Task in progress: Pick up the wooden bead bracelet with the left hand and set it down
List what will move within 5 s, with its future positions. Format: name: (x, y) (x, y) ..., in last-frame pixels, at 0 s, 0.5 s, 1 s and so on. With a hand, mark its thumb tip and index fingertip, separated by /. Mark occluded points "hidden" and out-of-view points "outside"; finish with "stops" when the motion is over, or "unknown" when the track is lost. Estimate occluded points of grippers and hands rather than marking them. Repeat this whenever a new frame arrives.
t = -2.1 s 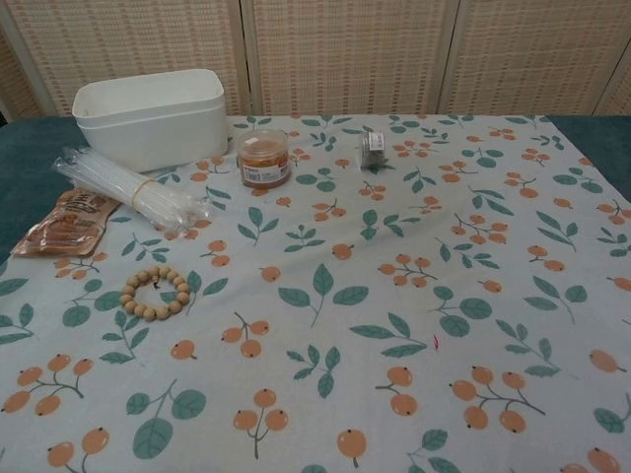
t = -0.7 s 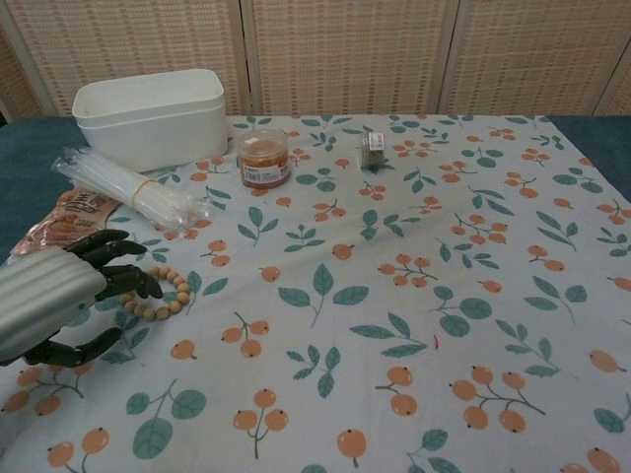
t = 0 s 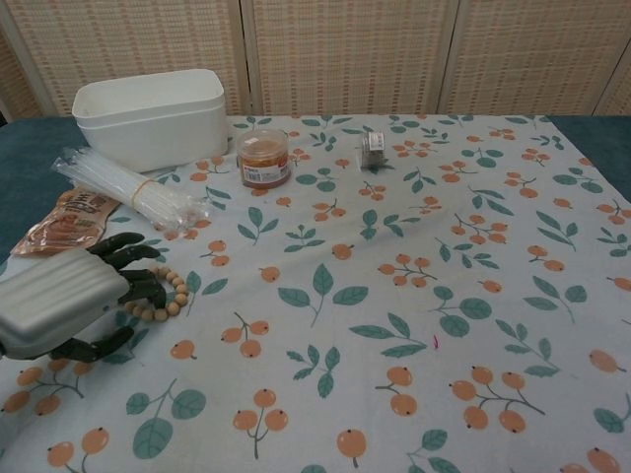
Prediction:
wooden bead bracelet: (154, 294) (153, 294) (127, 302) (121, 288) (120, 217) (107, 159) (93, 147) (87, 151) (90, 166) (92, 170) (98, 176)
five-fingered robot hand: (131, 330)/(161, 305) (132, 319)/(151, 308) (121, 316)/(131, 307) (130, 282)/(114, 277) (121, 200)/(120, 199) (105, 136)/(111, 141) (85, 117)/(104, 125) (71, 113)/(106, 125) (78, 132)/(95, 143) (81, 149)/(101, 149) (84, 157)/(123, 154)

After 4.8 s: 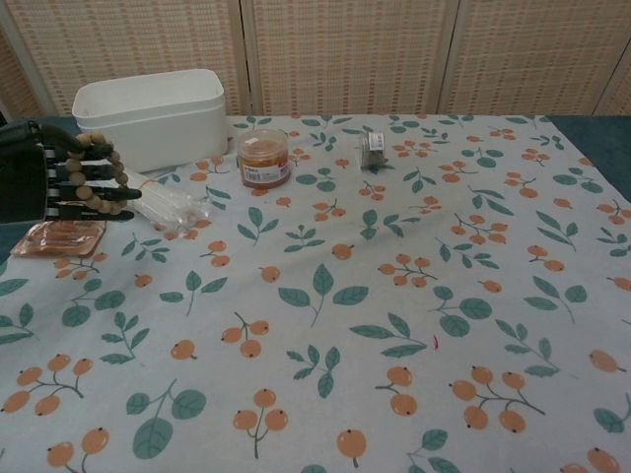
wooden bead bracelet: (97, 173) (100, 180) (106, 184) (103, 187) (102, 189) (110, 198) (107, 202) (102, 205) (102, 208) (102, 211) (102, 229)
five-fingered robot hand: (82, 151)/(110, 150) (87, 166)/(143, 161) (84, 126)/(124, 164) (85, 141)/(115, 167) (83, 165)/(111, 169) (106, 180)/(135, 183) (103, 188)/(134, 190) (99, 174)/(113, 188) (99, 181)/(113, 189) (100, 194)/(116, 194) (101, 226)/(141, 227)

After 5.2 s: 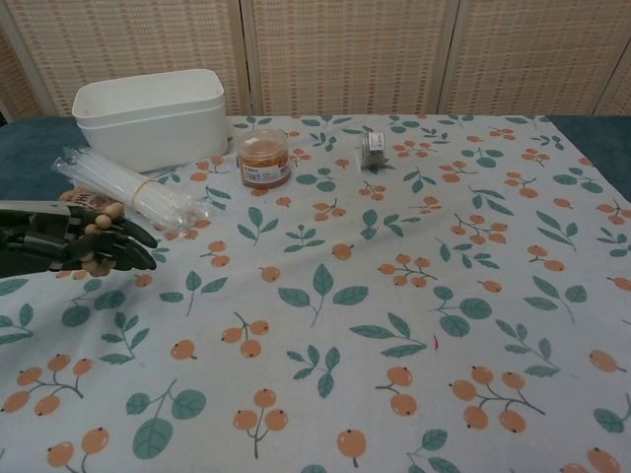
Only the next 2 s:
wooden bead bracelet: (103, 239) (137, 260) (140, 285) (142, 323) (142, 323)
five-fingered robot hand: (101, 242)/(155, 245) (120, 292)/(161, 285) (117, 299)/(142, 296) (71, 276)/(82, 262) (0, 251)/(20, 199)

